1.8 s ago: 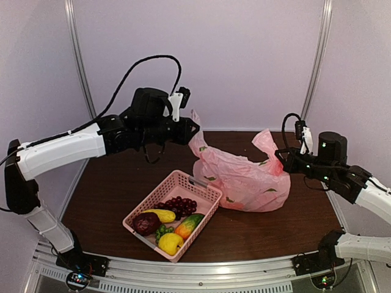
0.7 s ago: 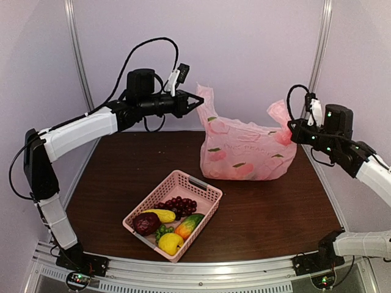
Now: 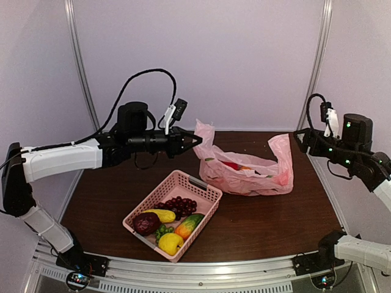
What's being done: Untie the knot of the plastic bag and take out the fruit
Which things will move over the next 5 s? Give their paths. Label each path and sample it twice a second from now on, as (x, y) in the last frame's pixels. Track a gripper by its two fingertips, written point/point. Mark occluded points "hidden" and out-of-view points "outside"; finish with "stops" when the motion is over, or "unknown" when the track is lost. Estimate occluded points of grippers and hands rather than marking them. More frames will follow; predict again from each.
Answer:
pink plastic bag: (244, 170) (243, 171) (243, 171) (243, 172) (249, 166) (255, 160) (261, 155) (260, 158) (259, 159) (257, 161) (257, 163)
red apple: (230, 168) (229, 170) (229, 170) (229, 170) (236, 166) (242, 163) (249, 159) stops
orange-yellow mango: (246, 172) (245, 175) hidden hidden hidden hidden (265, 165) (262, 168) stops
red round fruit: hidden (259, 181) (259, 181) (259, 181) (266, 175) (274, 169) (281, 164) (278, 165) stops
robot's left gripper: (201, 140)/(201, 140) (200, 143)/(200, 143) (199, 142)/(199, 142) (198, 142)/(198, 142) (193, 139)/(194, 140) (179, 136)/(183, 137) (202, 142)/(215, 150) (215, 140)/(232, 145) (219, 147)/(229, 149) (220, 154)/(220, 154) (220, 151)/(220, 151)
robot's right gripper: (293, 134)/(310, 137) (257, 131)/(273, 123) (235, 159)/(249, 149) (232, 166)/(246, 156) (245, 142)/(245, 142) (275, 91)/(275, 91) (267, 130)/(267, 130) (262, 130)/(262, 130) (263, 131)/(263, 131) (263, 126)/(275, 126) (256, 130)/(267, 127)

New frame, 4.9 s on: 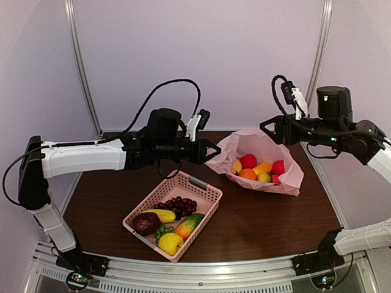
pink plastic bag: (257, 162) (256, 163) (253, 167) (250, 170) (248, 177) (248, 183) (248, 184) (246, 180) (242, 180) stops
orange: (247, 176) (247, 176) (242, 177) (238, 180) (237, 182) (236, 183) stops
yellow-green apple: (264, 179) (264, 179) (259, 180) (255, 183) (254, 185) (252, 187) hidden (253, 188) stops
red apple: (248, 162) (247, 162) (243, 163) (239, 165) (238, 166) (238, 166) (239, 167) (237, 167) stops
orange-yellow mango: (262, 168) (262, 168) (259, 170) (255, 172) (251, 174) (249, 176) (249, 175) hidden hidden hidden hidden
red round fruit: (279, 167) hidden hidden (269, 171) (265, 172) (260, 174) hidden hidden hidden hidden hidden
small red fruit: (277, 179) (277, 179) (272, 182) (268, 185) hidden hidden hidden hidden (266, 190) hidden (266, 190)
yellow peach: (235, 167) (235, 167) (229, 168) (226, 171) hidden hidden (228, 179) (229, 177) hidden hidden (229, 175)
robot's left gripper: (220, 151)/(220, 151) (220, 151)/(220, 151) (213, 143)/(213, 143) (204, 145)/(204, 145) (204, 159)/(205, 159) (205, 158)/(205, 158) (202, 168)/(202, 169) stops
robot's right gripper: (261, 126)/(274, 123) (241, 153)/(252, 149) (261, 173)/(274, 168) (270, 180)/(285, 174) (249, 174)/(264, 169) (243, 203)/(259, 198) (240, 183)/(259, 181) (236, 177)/(253, 177) (228, 176)/(248, 175) (227, 177)/(244, 176) (229, 176)/(242, 175)

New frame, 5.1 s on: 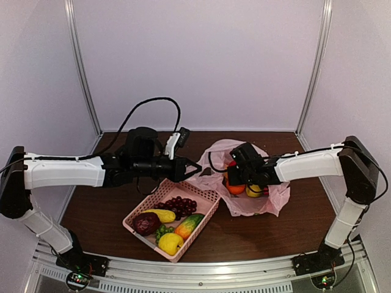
pink plastic bag: (242, 179) (245, 175) (246, 173) (243, 174) (242, 174) (245, 177) (252, 180) (255, 184) (254, 186) stops
orange: (236, 185) (237, 186) (238, 186) (238, 186) hidden hidden (246, 175) (243, 182) (237, 194) (228, 193) (180, 192)
robot's left gripper: (201, 169)/(201, 169) (200, 166)/(200, 166) (198, 160)/(201, 161) (191, 158)/(204, 161) (169, 150)/(188, 153) (121, 155)/(141, 155) (103, 154)/(122, 155) (90, 151)/(109, 149) stops
robot's right gripper: (229, 174)/(242, 173) (236, 169)/(250, 167) (230, 181)/(247, 177) (226, 188)/(244, 184) (227, 186)/(244, 183) (229, 180)/(246, 177) (234, 179)/(251, 174) (232, 183)/(248, 178) (227, 195)/(241, 187) (220, 210)/(229, 198) (164, 198)/(180, 182)

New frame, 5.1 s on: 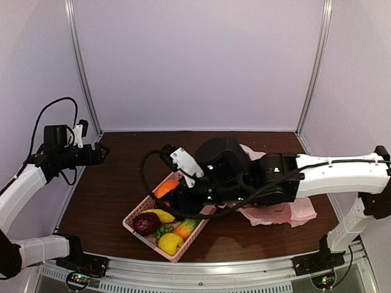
pink plastic bag: (255, 187) (255, 184) (251, 180) (250, 179) (252, 183) (253, 186) (253, 186) (253, 186) (252, 186) stops
orange: (169, 192) hidden hidden (178, 189) stops
robot's left gripper: (90, 152)/(109, 150) (92, 151)/(110, 150) (92, 151)/(110, 150) (92, 151)/(110, 150) (91, 151)/(109, 150) (90, 152)/(109, 150) (91, 152)/(110, 150) (115, 154)/(131, 156) (165, 171)/(178, 172) (197, 183)/(206, 184) (205, 183)/(206, 183)
robot's right gripper: (157, 202)/(175, 187) (159, 200)/(176, 188) (166, 193)/(182, 182) (161, 192)/(181, 179) (152, 172)/(174, 159) (187, 163)/(207, 149) (225, 177)/(242, 169) (236, 189)/(251, 183) (238, 202)/(252, 195) (239, 206)/(254, 198) (237, 214)/(252, 205)

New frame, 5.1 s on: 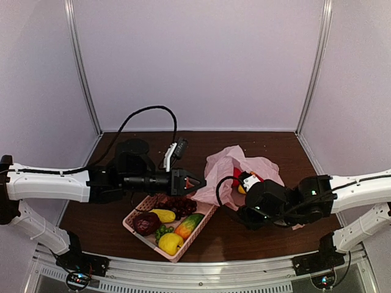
yellow-green apple: hidden hidden (257, 196) hidden hidden hidden (241, 190) (233, 203) (224, 199) (220, 170) (195, 163)
robot's left gripper: (205, 183)/(206, 183) (202, 178)/(202, 178) (201, 181)/(201, 181) (201, 181)/(201, 181) (201, 181)/(201, 181) (201, 181)/(201, 181) (200, 180)/(201, 180) (204, 176)/(204, 176) (201, 177)/(201, 177) (194, 176)/(199, 177) (136, 144)/(154, 146)
robot's right gripper: (238, 214)/(252, 205) (248, 201)/(263, 196) (244, 193)/(261, 188) (242, 197)/(265, 192) (246, 199)/(264, 195) (247, 195)/(263, 192) (239, 193)/(253, 188) (228, 209)/(238, 201) (226, 212)/(232, 203) (217, 178)/(224, 171) (191, 170)/(205, 160)

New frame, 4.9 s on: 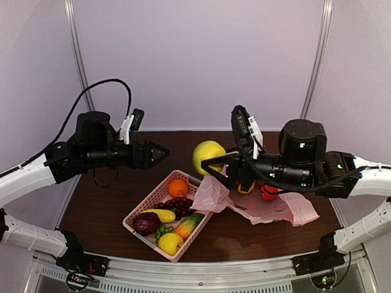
yellow-green apple: (210, 158) (159, 175) hidden hidden hidden hidden hidden hidden (204, 200) (204, 200) hidden
robot's left gripper: (152, 151)/(169, 152) (103, 150)/(121, 150) (95, 153)/(115, 154) (96, 154)/(116, 155) (96, 154)/(116, 155) (97, 155)/(117, 156) (123, 159)/(138, 163) (166, 178)/(178, 182) (197, 203)/(210, 207) (213, 210)/(215, 211) (209, 203)/(209, 203)
robot's right gripper: (203, 165)/(215, 156) (152, 184)/(170, 172) (169, 188)/(184, 178) (189, 196)/(203, 186) (190, 198)/(208, 185) (187, 196)/(205, 184) (173, 166)/(196, 154) (210, 170)/(230, 158) (229, 180)/(245, 168) (229, 190)/(242, 177) (231, 201)/(244, 193)

